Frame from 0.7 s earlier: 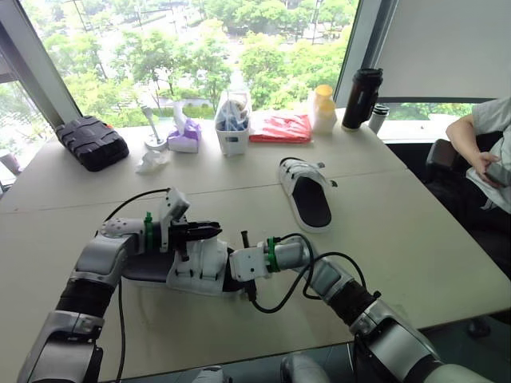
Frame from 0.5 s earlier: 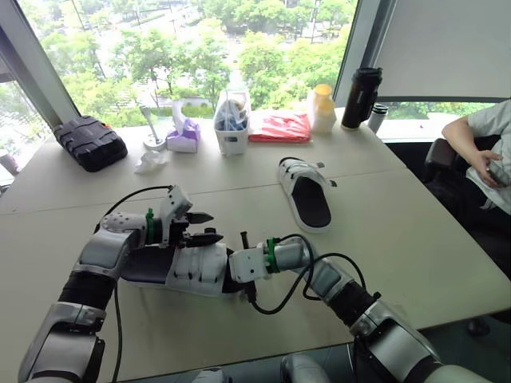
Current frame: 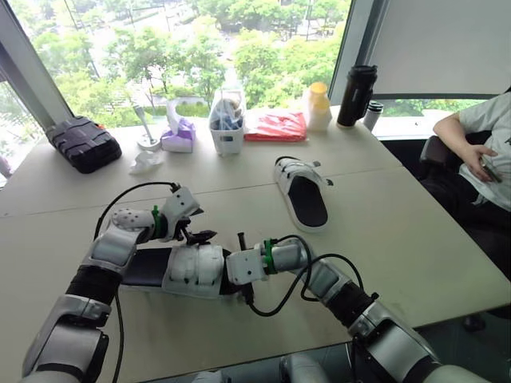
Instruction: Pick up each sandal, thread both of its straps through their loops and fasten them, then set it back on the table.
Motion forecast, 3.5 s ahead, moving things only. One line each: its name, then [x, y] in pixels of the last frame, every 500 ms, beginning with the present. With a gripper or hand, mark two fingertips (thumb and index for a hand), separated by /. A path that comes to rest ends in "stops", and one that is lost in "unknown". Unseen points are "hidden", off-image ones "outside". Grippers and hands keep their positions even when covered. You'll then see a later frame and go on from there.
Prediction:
white sandal with black insole: [179, 271] [182, 270] [185, 269] [188, 269] [188, 255] [177, 233] [159, 210] [157, 209]
left gripper: [204, 211]/[217, 233] [202, 221]/[210, 249] [200, 230]/[202, 264] [209, 237]/[204, 271] [215, 228]/[212, 243] [202, 202]/[203, 205] [176, 171]/[179, 173] [172, 170]/[176, 172]
right gripper: [205, 271]/[206, 277] [222, 252]/[223, 256] [239, 232]/[239, 236] [253, 215]/[254, 219] [251, 216]/[251, 219] [246, 217]/[246, 220] [239, 218]/[239, 221] [236, 219]/[236, 222]
person's hand: [497, 154]/[491, 180] [502, 154]/[498, 181] [507, 154]/[504, 183] [509, 153]/[509, 184] stops

